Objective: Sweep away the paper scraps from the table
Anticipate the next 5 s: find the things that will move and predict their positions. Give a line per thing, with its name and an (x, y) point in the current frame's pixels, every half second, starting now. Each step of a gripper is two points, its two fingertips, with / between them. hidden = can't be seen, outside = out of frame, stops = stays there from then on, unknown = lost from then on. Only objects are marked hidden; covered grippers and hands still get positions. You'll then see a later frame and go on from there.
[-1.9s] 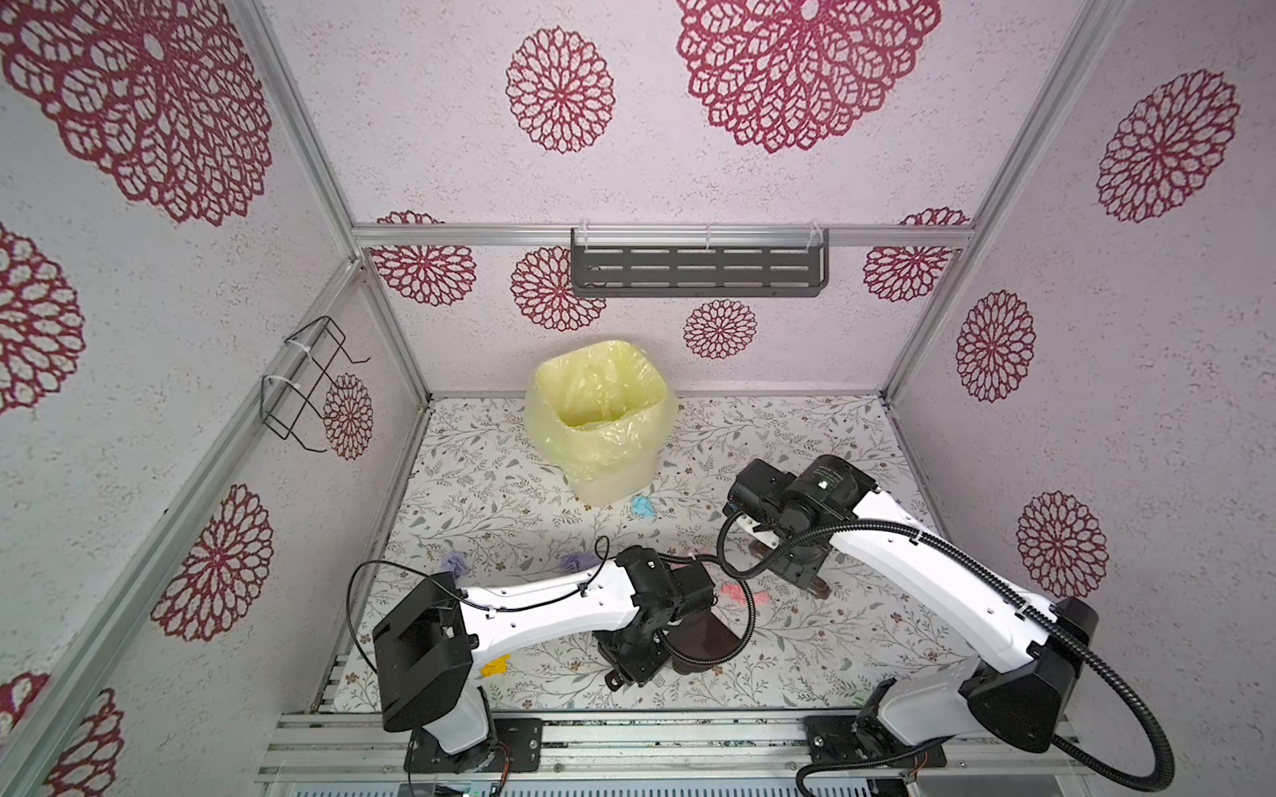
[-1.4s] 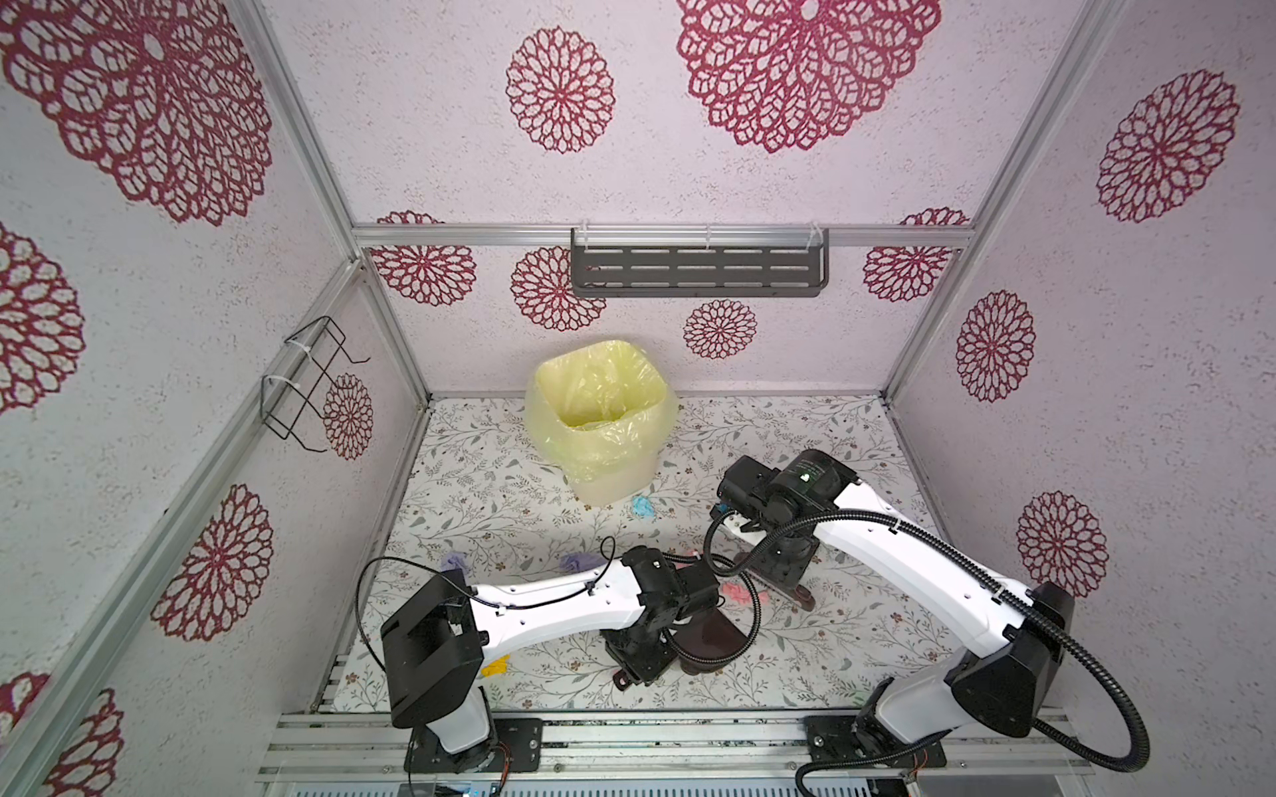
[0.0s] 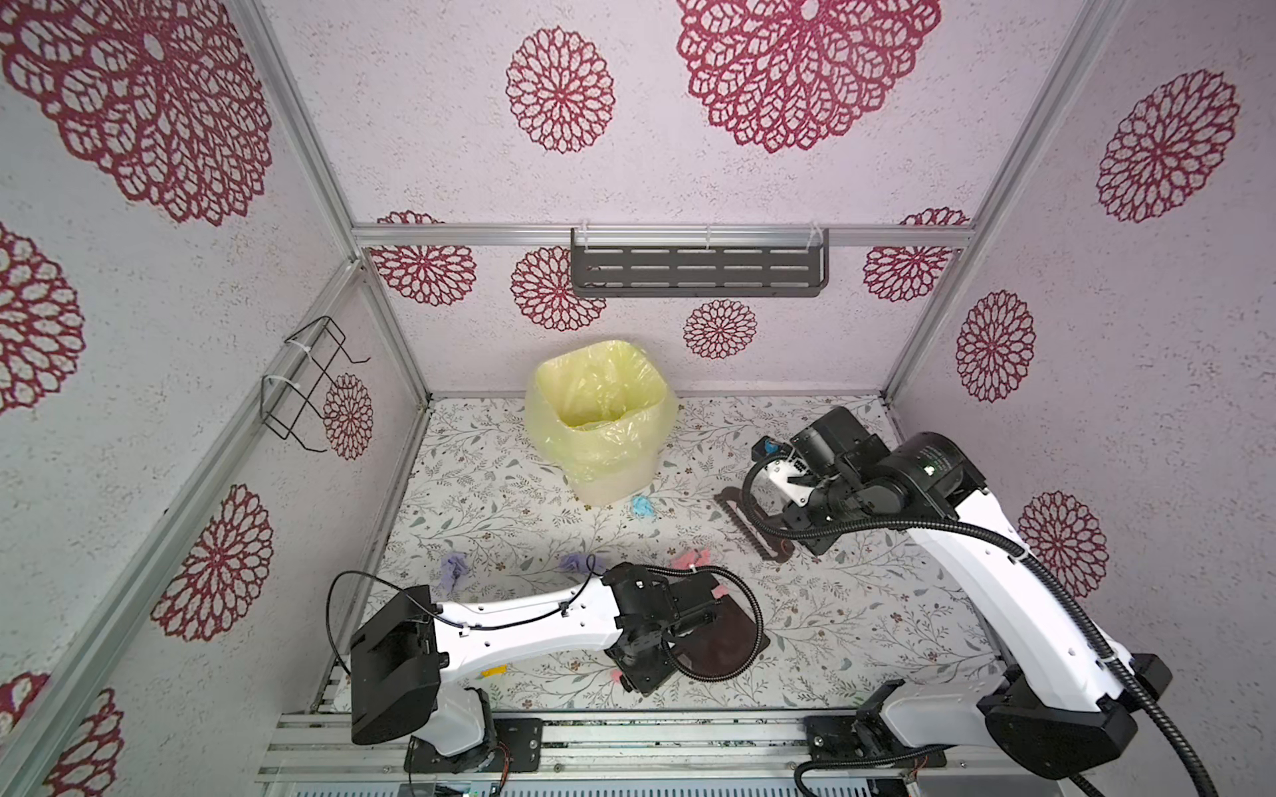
dark brown dustpan: (714, 638) (713, 583) (659, 486) (566, 422) (531, 389) (552, 382) (574, 375) (589, 353) (592, 336) (585, 321) (605, 346)
brown hand brush: (768, 522) (798, 493) (798, 501) (794, 499) (793, 505) (789, 511) (786, 516) (783, 517) (781, 518) (771, 524) (737, 539)
pink paper scrap: (718, 590) (708, 544) (648, 454) (554, 397) (524, 368) (554, 377) (584, 387) (602, 385) hidden hidden hidden
robot's left gripper: (638, 668)/(649, 682) (643, 634)/(654, 649) (594, 549)/(610, 559) (512, 500)/(531, 505) (484, 454)/(502, 458) (496, 425)/(512, 432) (505, 408)/(517, 420) (526, 379)/(531, 394) (531, 356)/(532, 372) (515, 356)/(519, 372) (534, 398)/(546, 412)
robot's right gripper: (790, 524)/(798, 517) (825, 502)/(836, 498) (829, 513)/(839, 512) (828, 511)/(837, 511) (829, 516)/(837, 517) (826, 519)/(835, 520) (824, 526)/(832, 527) (822, 527)/(830, 528) (820, 529)/(828, 530) (817, 528)/(825, 529) (780, 548)/(786, 549)

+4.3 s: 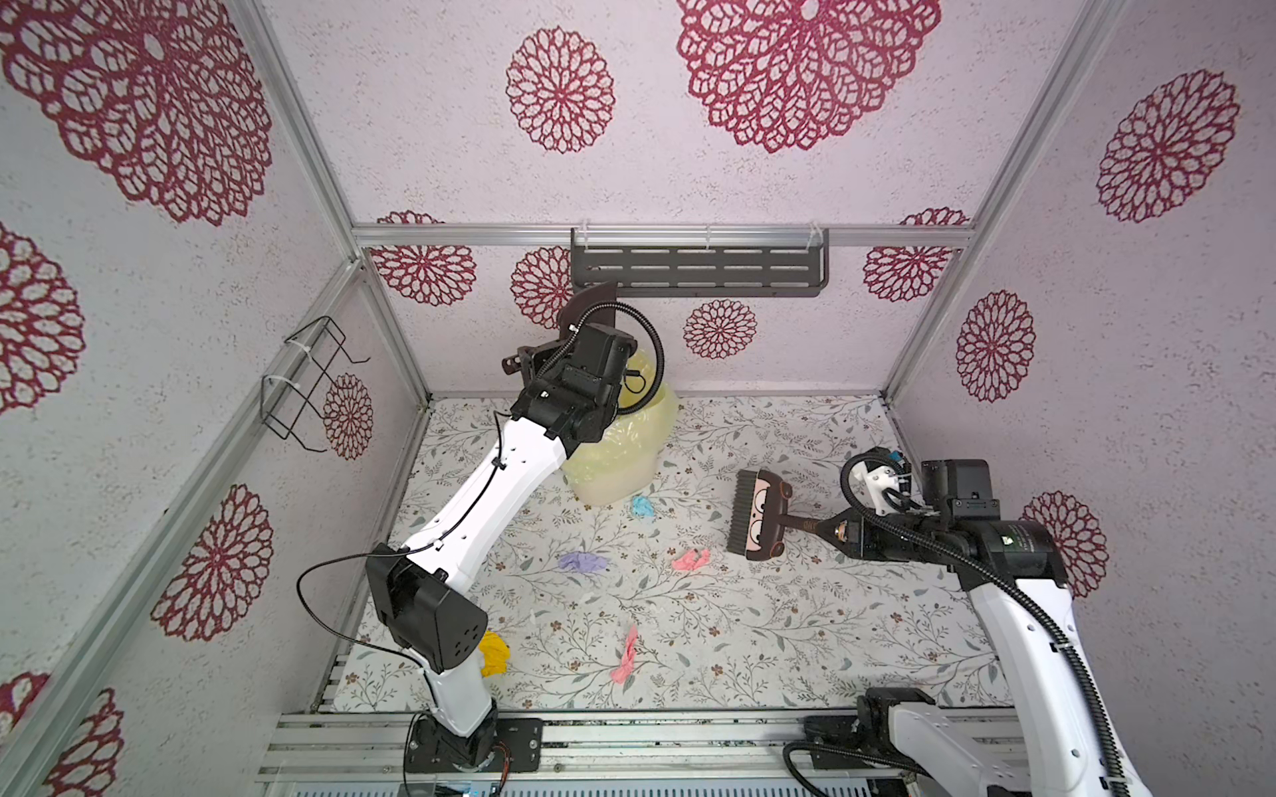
dark brown dustpan: (586, 323) (582, 319) (640, 387) (646, 456) (659, 516) (673, 558) (687, 574) (704, 578) (720, 582) stops
brown hand brush: (780, 518) (758, 532) (706, 550) (713, 556) (750, 557) (803, 542) (819, 530) (811, 526) (803, 522) (789, 528) (780, 529)
small pink paper scrap: (690, 560) (690, 560) hidden hidden hidden (762, 552) stops
robot's left gripper: (519, 351)/(522, 367) (512, 368)/(521, 383) (572, 451)/(585, 463) (584, 527)/(598, 537) (601, 575)/(616, 585) (614, 611)/(628, 619) (635, 620)/(648, 629) (645, 613)/(656, 623) (654, 604)/(664, 616) stops
robot's right gripper: (819, 529)/(827, 530) (800, 541)/(806, 542) (751, 551)/(757, 553) (747, 551)/(753, 553) (788, 554)/(796, 557) (832, 537)/(842, 539) (846, 515)/(857, 514) (822, 505)/(832, 502) (809, 513)/(818, 509) (795, 517)/(804, 513) (760, 529)/(769, 524)

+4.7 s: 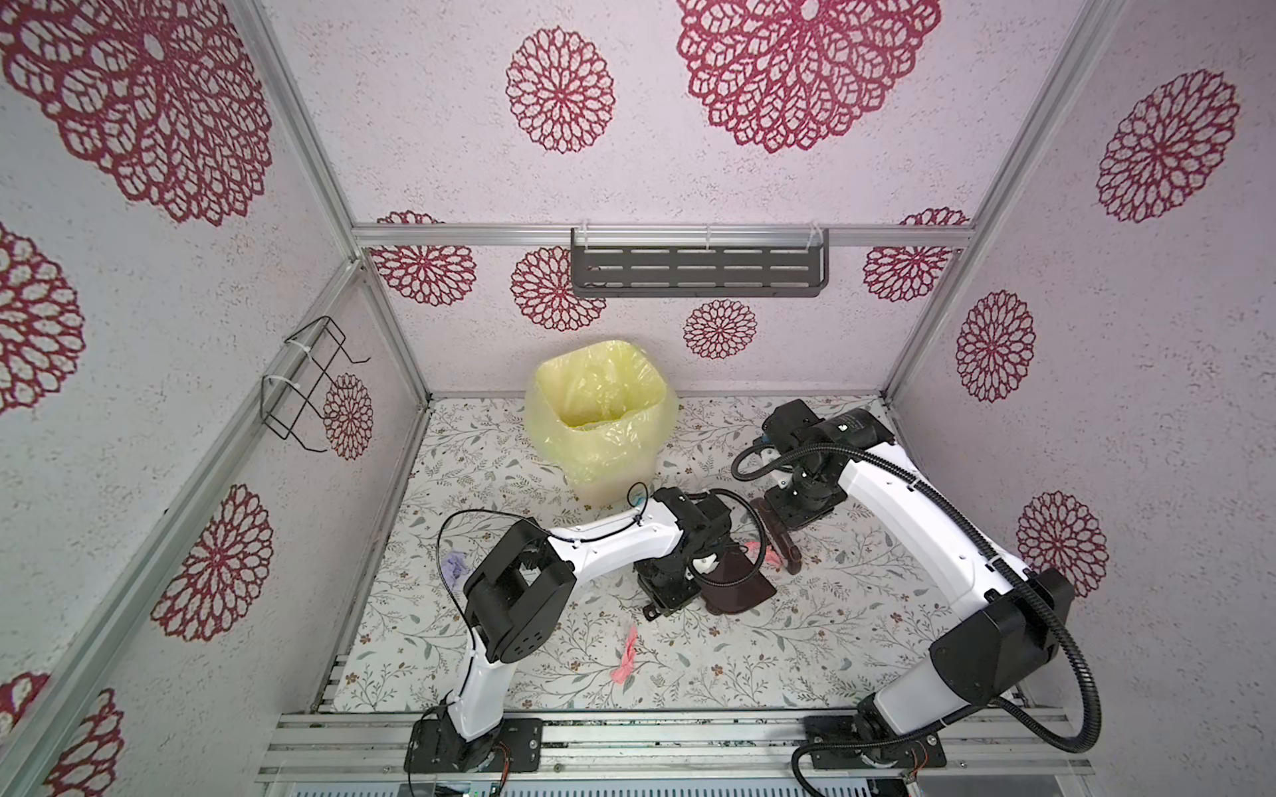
dark brown dustpan: (726, 580) (726, 578) (727, 577) (728, 576) (726, 564) (725, 552) (709, 531) (635, 477) (562, 422) (538, 392) (548, 379)
brown hand brush: (784, 530) (778, 529) (772, 527) (766, 526) (788, 509) (811, 491) (827, 480) (816, 490) (806, 500) (799, 507) (796, 511)
small pink paper scrap: (760, 552) (751, 553) (742, 555) (734, 556) (732, 549) (731, 543) (715, 526) (642, 474) (569, 423) (544, 395) (549, 382)
robot's left gripper: (659, 604)/(668, 615) (657, 604)/(667, 616) (659, 603)/(668, 615) (661, 599)/(670, 610) (660, 597)/(670, 609) (658, 589)/(668, 601) (653, 576)/(663, 588) (616, 549)/(631, 560) (522, 498)/(541, 502) (489, 450)/(507, 453) (498, 426)/(514, 431)
robot's right gripper: (787, 521)/(796, 516) (759, 532)/(768, 527) (787, 523)/(796, 519) (781, 516)/(791, 513) (756, 518)/(765, 515) (799, 497)/(810, 494) (851, 490)/(863, 489) (842, 506)/(852, 507) (837, 506)/(847, 506) (831, 513)/(840, 514) (829, 516)/(838, 517)

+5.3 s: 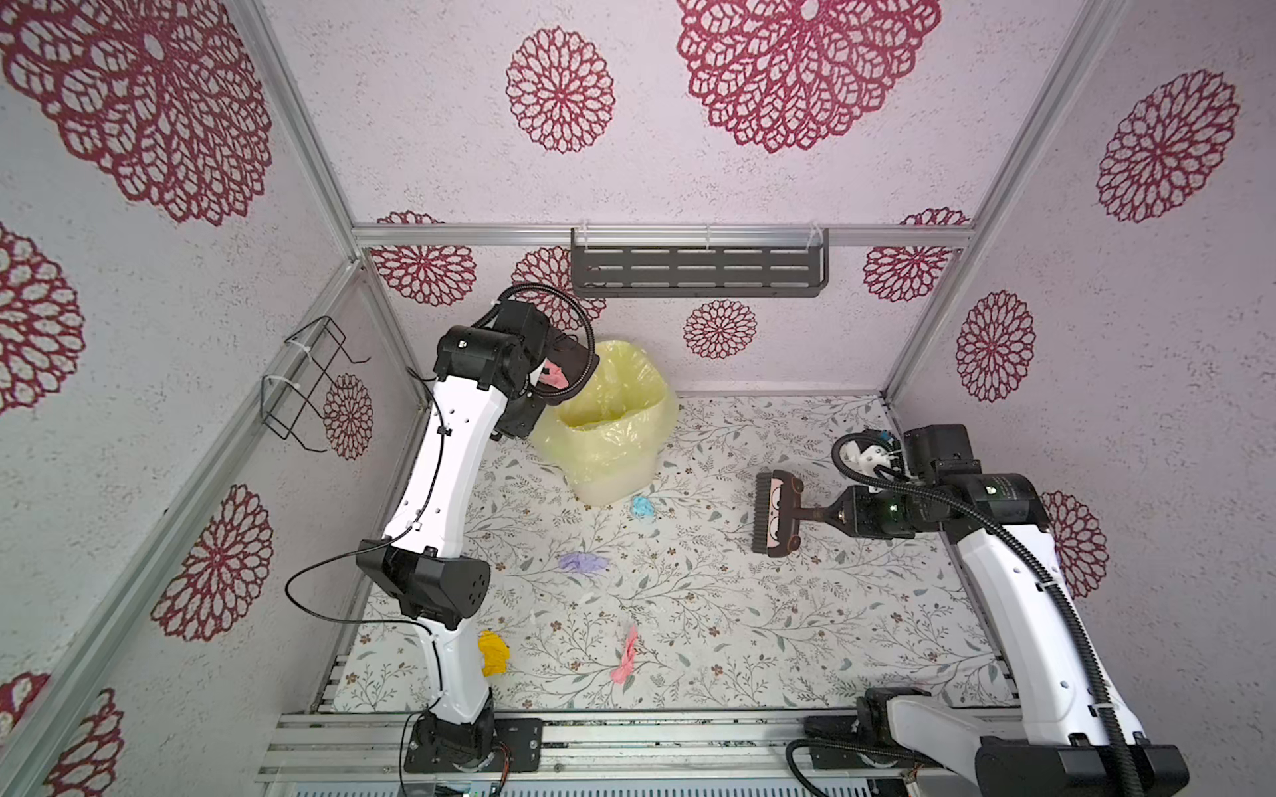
dark brown dustpan: (554, 371) (571, 362) (574, 339) (568, 323) (583, 364) (597, 403) (602, 428) (628, 484) (652, 539) (662, 582) (672, 624)
brown hand brush: (794, 514) (788, 514) (788, 514) (782, 526) (700, 566) (644, 622) (661, 616) (718, 579) (755, 556) (754, 561) (752, 567)
small pink paper scrap: (552, 375) (574, 375) hidden (626, 410) hidden hidden hidden hidden (626, 410) stops
long pink paper scrap: (626, 656) (626, 656) (626, 656) (626, 656) (626, 656) hidden hidden hidden (710, 604) stops
robot's left gripper: (496, 417)/(511, 425) (502, 397)/(514, 410) (511, 381)/(518, 395) (510, 377)/(520, 391) (519, 431)/(535, 441) (542, 481)/(558, 491) (542, 503)/(558, 512) (563, 533)/(578, 543) (589, 624)/(603, 633) (603, 674)/(617, 685) (603, 686)/(616, 699)
robot's right gripper: (827, 516)/(836, 517) (822, 516)/(831, 517) (823, 517)/(832, 519) (816, 527)/(824, 529) (744, 562)/(750, 562) (679, 610)/(685, 608) (691, 604)/(699, 602) (755, 567)/(764, 566) (795, 553)/(806, 551) (792, 550)/(802, 547) (772, 556)/(782, 552)

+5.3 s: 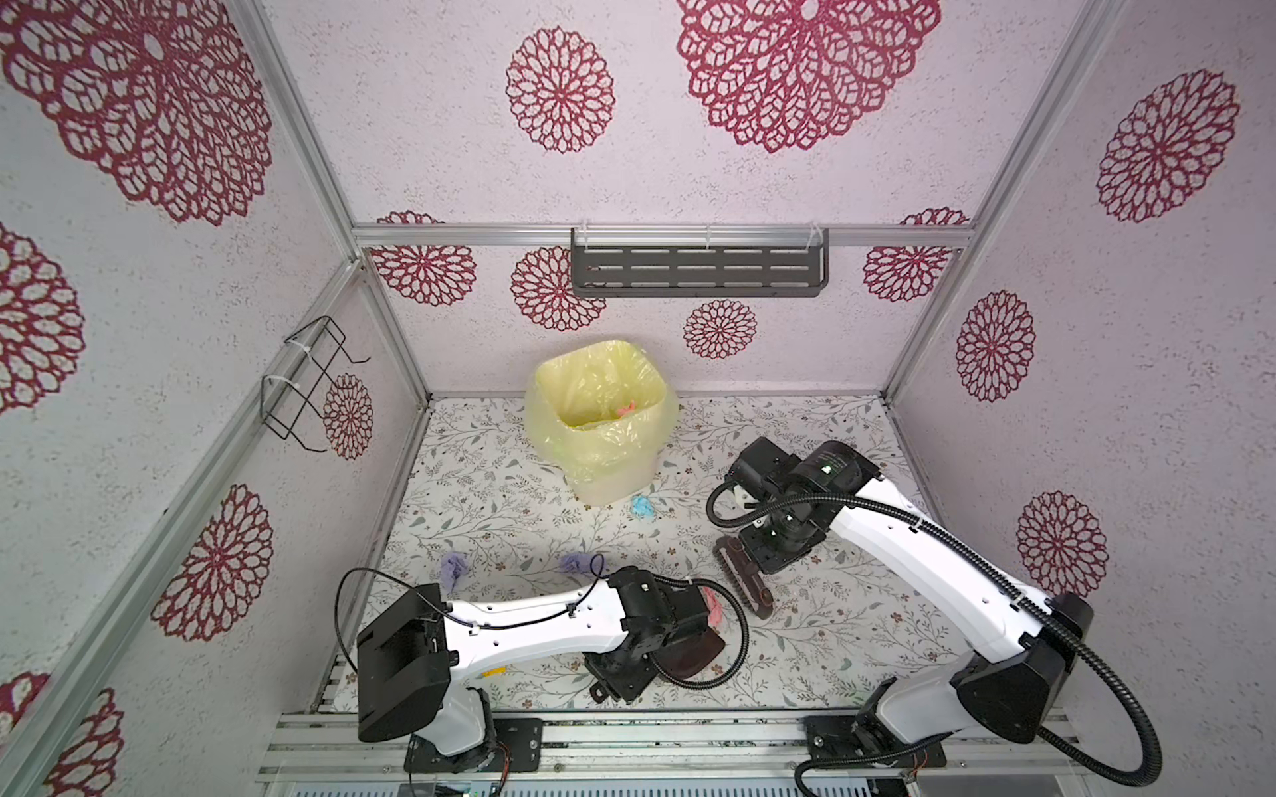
dark brown dustpan: (678, 650) (684, 650) (687, 649) (690, 647) (692, 646) (691, 640) (688, 620) (690, 572) (664, 505) (584, 434) (526, 392)
brown hand brush: (752, 570) (732, 577) (704, 583) (713, 580) (709, 578) (710, 580) (735, 563) (772, 535) stops
long pink paper scrap: (710, 604) (712, 604) hidden hidden hidden hidden hidden (684, 546) (659, 484) (581, 410) (522, 379)
robot's left gripper: (605, 677)/(617, 691) (612, 682)/(624, 695) (611, 683)/(623, 697) (616, 679)/(629, 692) (619, 678)/(631, 691) (618, 676)/(630, 689) (615, 664)/(627, 677) (628, 626)/(641, 639) (599, 569)/(615, 580) (525, 510)/(543, 516) (481, 465)/(499, 469)
robot's right gripper: (760, 560)/(769, 555) (742, 566)/(750, 560) (711, 577)/(720, 571) (742, 565)/(751, 560) (718, 562)/(726, 555) (714, 576)/(722, 569) (752, 557)/(762, 551) (805, 536)/(815, 534) stops

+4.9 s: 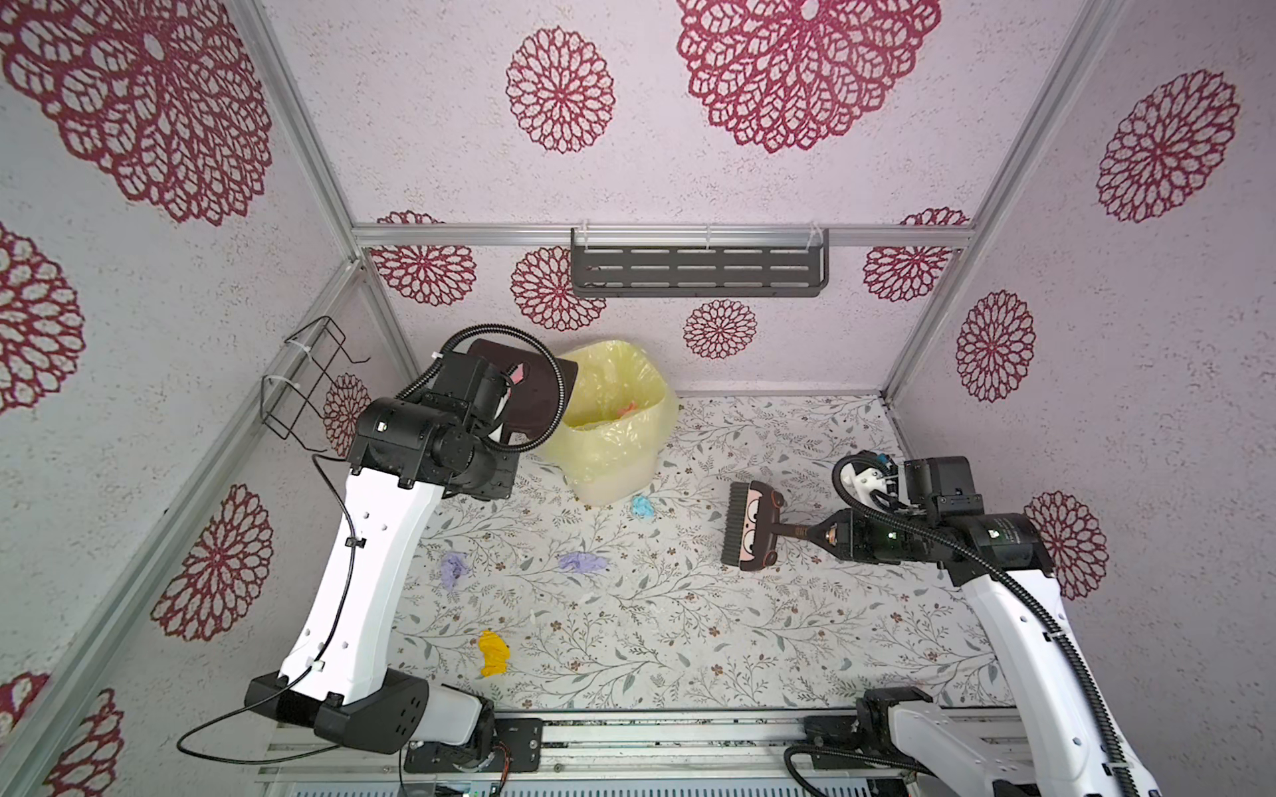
dark brown dustpan: (520, 395) (550, 382) (573, 367) (569, 341) (565, 330) (576, 345) (585, 372) (587, 387) (613, 425) (654, 482) (649, 555)
brown hand brush: (772, 526) (766, 533) (762, 538) (761, 538) (750, 542) (702, 554) (623, 559) (594, 563) (644, 562) (728, 560) (768, 528)
long pink paper scrap: (514, 377) (551, 387) (580, 395) hidden hidden hidden hidden hidden hidden hidden hidden
purple paper scrap: (580, 562) (580, 562) (580, 562) (580, 562) (580, 562) (580, 562) hidden hidden hidden hidden (700, 542)
robot's left gripper: (481, 474)/(499, 478) (495, 430)/(511, 436) (503, 411)/(516, 423) (514, 384)/(520, 399) (505, 379)/(514, 393) (509, 412)/(524, 423) (524, 451)/(541, 460) (527, 461)/(544, 470) (546, 484)/(561, 494) (587, 543)/(602, 554) (585, 618)/(601, 627)
robot's right gripper: (810, 534)/(818, 535) (806, 541)/(813, 543) (804, 543)/(811, 545) (804, 543)/(811, 545) (799, 548)/(806, 550) (744, 556)/(750, 558) (666, 555)/(671, 557) (623, 549)/(628, 551) (698, 563)/(704, 566) (765, 556)/(773, 558) (797, 523)/(807, 523)

